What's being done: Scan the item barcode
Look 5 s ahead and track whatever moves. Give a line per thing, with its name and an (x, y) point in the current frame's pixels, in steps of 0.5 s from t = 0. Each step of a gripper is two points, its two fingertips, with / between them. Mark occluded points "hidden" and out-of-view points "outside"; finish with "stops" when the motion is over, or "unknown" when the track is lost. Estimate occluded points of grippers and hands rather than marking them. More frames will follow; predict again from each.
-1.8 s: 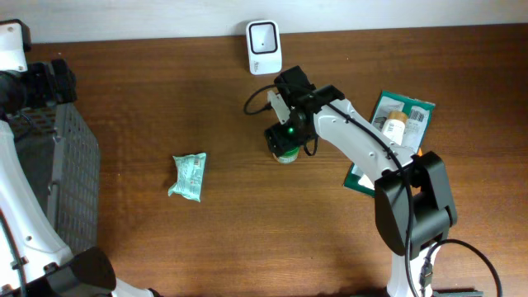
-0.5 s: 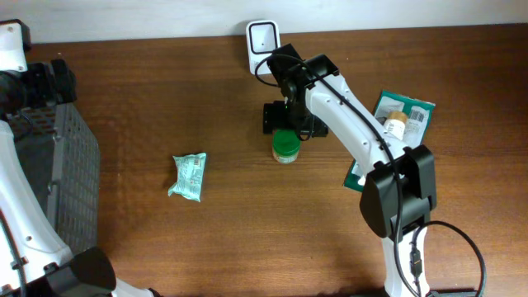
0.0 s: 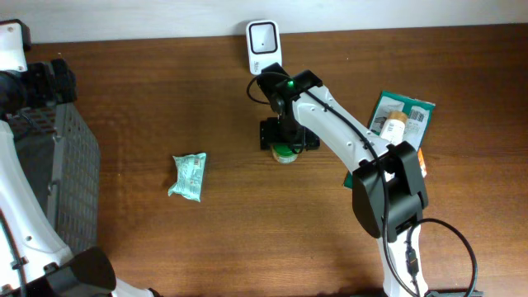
robot's right gripper: (270, 149)/(304, 149) (278, 144)/(296, 143) (272, 137)/(282, 123) (283, 144)/(276, 127) (293, 164)/(280, 144) (281, 148)/(279, 112) (269, 136)/(294, 122) (269, 152)/(298, 142) (270, 152)/(297, 144) (272, 157)/(299, 148) (274, 156)/(295, 149)

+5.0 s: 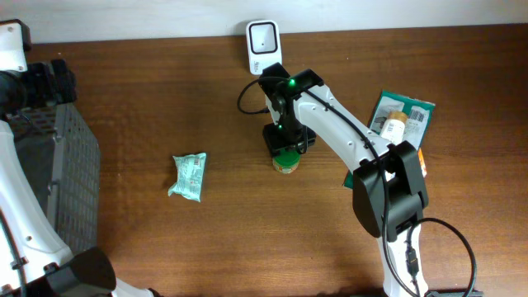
small jar with green lid: (286, 156) (262, 148) (243, 141) hidden hidden hidden hidden hidden (300, 123) (337, 129) (348, 130)
robot's right gripper: (274, 156)/(295, 149) (257, 138)/(275, 128) (249, 134)/(257, 125) (248, 93)/(259, 77) (259, 18)/outside (264, 19)/(271, 1) (264, 25)/(270, 8) (265, 48)/(278, 30) (283, 127)/(298, 112) (329, 116)/(345, 109) (338, 123)/(356, 116)

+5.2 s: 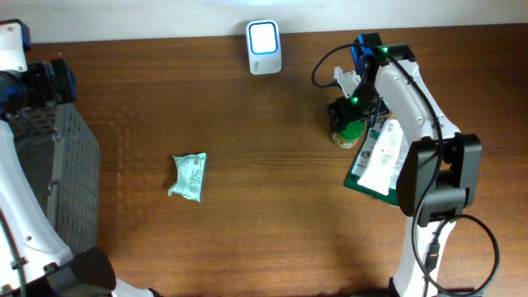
mint green packet: (188, 177) (188, 177) (188, 177) (188, 177) (190, 181) hidden hidden hidden (252, 149) stops
robot's right gripper: (335, 130)/(363, 120) (290, 107)/(324, 95) (181, 161)/(205, 144) (149, 195)/(172, 179) (151, 199)/(174, 183) (204, 180)/(229, 170) (200, 187)/(225, 172) (241, 178)/(267, 164) (257, 132)/(285, 122) (260, 143)/(284, 138) (255, 147)/(276, 145)

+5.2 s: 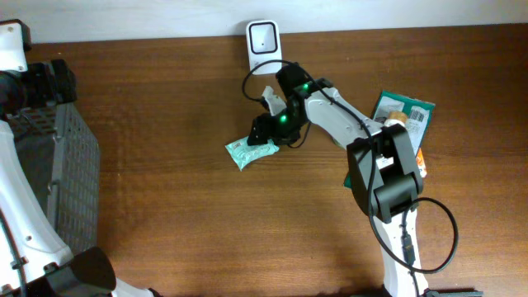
mint green packet: (252, 149) (241, 156) (263, 119) (278, 66) (279, 20) (272, 20) (262, 22) hidden (343, 97) (364, 124) (385, 152)
robot's right gripper: (250, 144)/(268, 143) (248, 153)/(250, 153) (270, 102)/(270, 101) (298, 82)/(298, 82) (287, 15)/(287, 15) (275, 20)/(275, 19) (265, 17)/(265, 17) (280, 11)/(280, 10) (342, 79)/(342, 79) (394, 135)/(394, 135) (387, 135)/(409, 142)

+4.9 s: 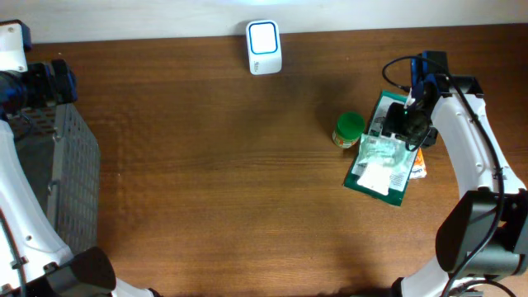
robot's left gripper: (21, 83)/(73, 74) (21, 83)/(73, 74) (21, 83)/(73, 74) (21, 83)/(73, 74) (21, 83)/(73, 74) (21, 83)/(73, 74) (21, 83)/(73, 74) (21, 83)/(73, 74) (21, 83)/(73, 74) (22, 83)/(74, 74) (41, 29)/(102, 32)
robot's right gripper: (387, 134)/(409, 140) (402, 134)/(428, 142) (407, 148)/(458, 162) (402, 139)/(455, 149) (410, 138)/(461, 144) (396, 164)/(442, 164) (378, 175)/(419, 180) stops

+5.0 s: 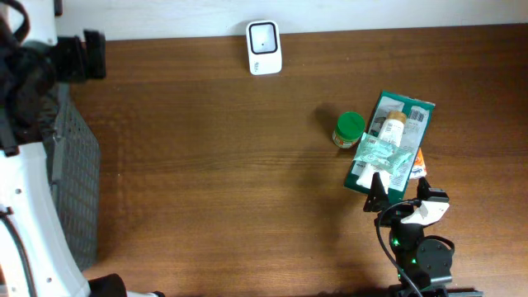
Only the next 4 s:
robot's left gripper: (41, 29)/(102, 32) (73, 18)/(135, 29) (93, 134)/(155, 141) (118, 163)/(174, 170) (129, 172)/(180, 180) (143, 183)/(189, 191) stops

